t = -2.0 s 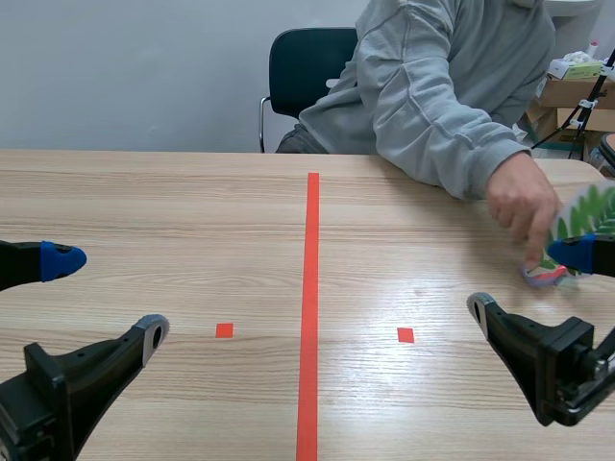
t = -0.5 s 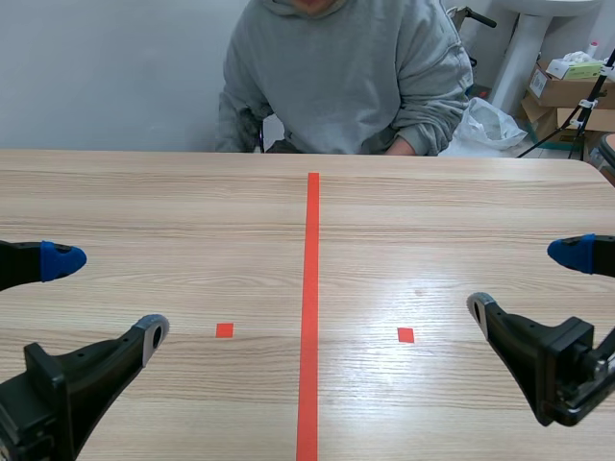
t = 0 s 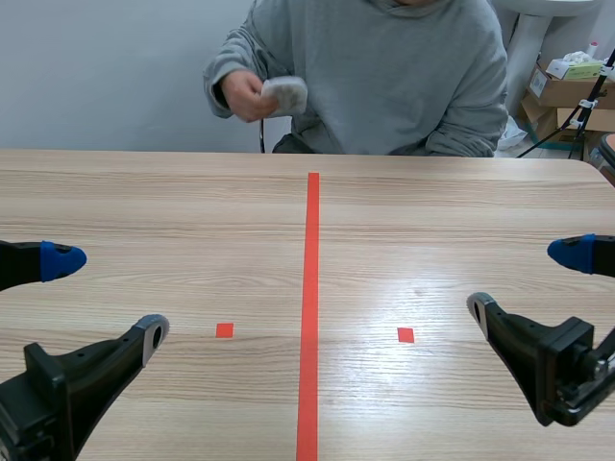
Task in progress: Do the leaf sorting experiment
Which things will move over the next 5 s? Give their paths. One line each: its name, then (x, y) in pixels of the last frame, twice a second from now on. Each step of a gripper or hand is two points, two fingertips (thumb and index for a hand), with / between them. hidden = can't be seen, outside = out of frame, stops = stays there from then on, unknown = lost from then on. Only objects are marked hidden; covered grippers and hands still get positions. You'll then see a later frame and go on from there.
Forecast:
large white card with gray branching leaf: (284, 97) (304, 255) (307, 260) stops
hand on the left: (268, 90)/(278, 103) (274, 240)/(291, 257) (258, 185)/(209, 210) outside outside outside outside outside outside outside outside
robot's left gripper: (94, 268)/(167, 326) (94, 268)/(167, 326) (94, 268)/(167, 326) (94, 268)/(167, 326) (94, 268)/(167, 326) (105, 240)/(174, 296) (185, 261)/(228, 305) (273, 259)/(317, 298) (293, 263)/(337, 308) (306, 278)/(321, 294) (313, 285)/(314, 285)

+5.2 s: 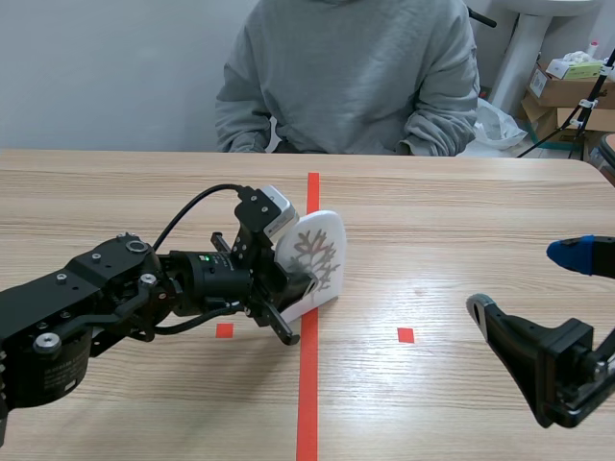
large white card with gray branching leaf: (308, 264) (231, 198) (144, 182) (82, 202) (73, 211) stops
small white card with maple leaf: hidden hidden hidden hidden hidden hidden hidden hidden (301, 152) (307, 246) (308, 270)
hand on the left: outside outside outside outside outside outside outside outside (306, 154)/(292, 176) (329, 253)/(291, 243) (360, 137)/(342, 139)
robot's left gripper: (314, 283)/(314, 284) (239, 217)/(240, 217) (153, 196)/(154, 196) (87, 211)/(88, 211) (74, 220)/(85, 222) (33, 219)/(106, 230) (42, 236)/(121, 271) (123, 267)/(196, 335) (110, 270)/(185, 337) stops

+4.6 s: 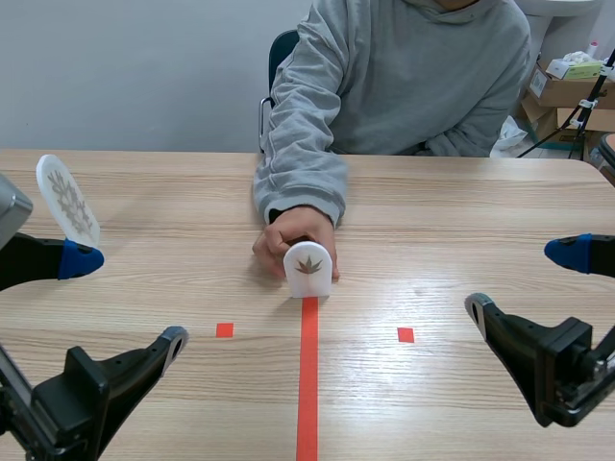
hand on the left: (335, 278)/(291, 259) (366, 102)/(355, 109) outside outside outside outside outside outside outside outside outside
robot's right gripper: (473, 291)/(547, 247) (473, 291)/(547, 247) (473, 291)/(547, 247) (473, 291)/(547, 247) (473, 291)/(547, 247) (480, 299)/(556, 253) (466, 263)/(525, 215) (361, 251)/(399, 210) (280, 277)/(317, 237) (280, 273)/(302, 248) (290, 261)/(293, 258)

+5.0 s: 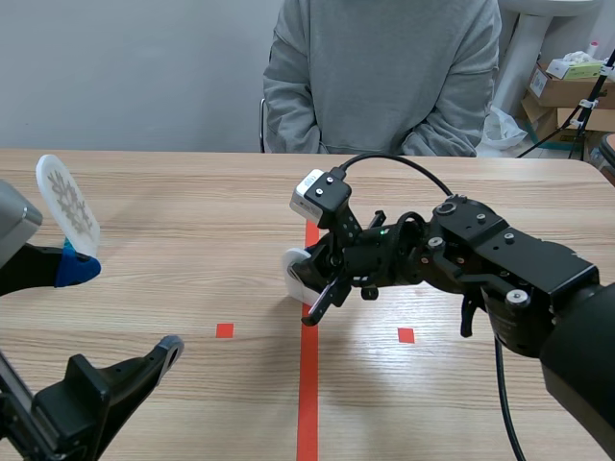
small white card with maple leaf: (304, 277) (355, 253) (529, 198) (545, 227) (539, 244) stops
white card with three-lobed leaf: hidden hidden hidden hidden hidden hidden (341, 152) (327, 190) (313, 251) (309, 276) (309, 276)
hand on the left: outside outside outside outside outside outside (337, 143)/(326, 156) (332, 185)/(308, 199) (335, 245)/(295, 237) (350, 185)/(316, 182) outside
robot's right gripper: (290, 261)/(293, 258) (351, 233)/(353, 231) (522, 177)/(526, 176) (539, 199)/(543, 199) (532, 217)/(538, 216) (499, 230)/(572, 227) (493, 263)/(567, 232) (493, 290)/(564, 233) (490, 303)/(560, 243) (490, 303)/(560, 243) (490, 298)/(560, 238)

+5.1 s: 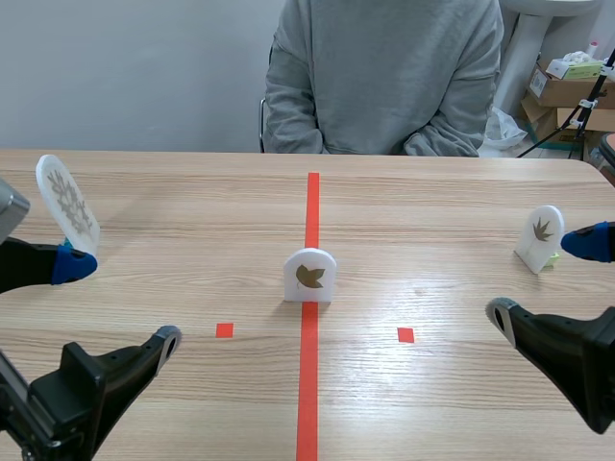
small white card with maple leaf: (540, 239) (540, 239) (540, 239) hidden hidden hidden (540, 239) (540, 239) (540, 239) (535, 233) (532, 229)
white card with three-lobed leaf: (309, 276) (309, 276) (309, 276) (309, 276) (308, 277) (307, 280) (311, 275) (425, 267) (522, 270) (542, 260) (537, 266)
robot's right gripper: (490, 298)/(560, 238) (490, 298)/(561, 239) (488, 297)/(555, 233) (373, 280)/(416, 233) (275, 288)/(317, 243) (287, 279)/(305, 260) (296, 266)/(298, 263) (409, 239)/(412, 237) (537, 245)/(542, 243) (540, 225)/(544, 224) (526, 247)/(559, 242)

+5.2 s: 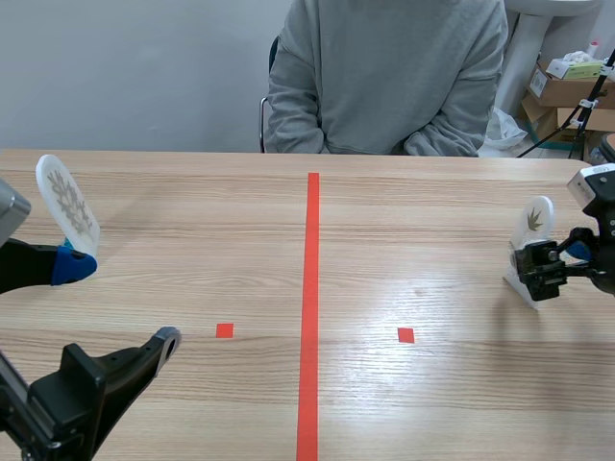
hand on the left: outside outside (301, 245)/(310, 257) (313, 206)/(320, 220) (333, 142)/(336, 158) outside outside outside outside outside outside
robot's left gripper: (104, 275)/(179, 338) (103, 281)/(177, 344) (103, 280)/(178, 343) (104, 278)/(178, 341) (103, 279)/(178, 342) (103, 279)/(178, 342) (103, 279)/(178, 342) (103, 279)/(178, 342) (106, 271)/(169, 336) (224, 260)/(269, 304) (300, 256)/(348, 296)
robot's right gripper: (515, 248)/(569, 240) (510, 266)/(580, 245) (500, 290)/(570, 239) (507, 290)/(582, 233) (504, 291)/(581, 237) stops

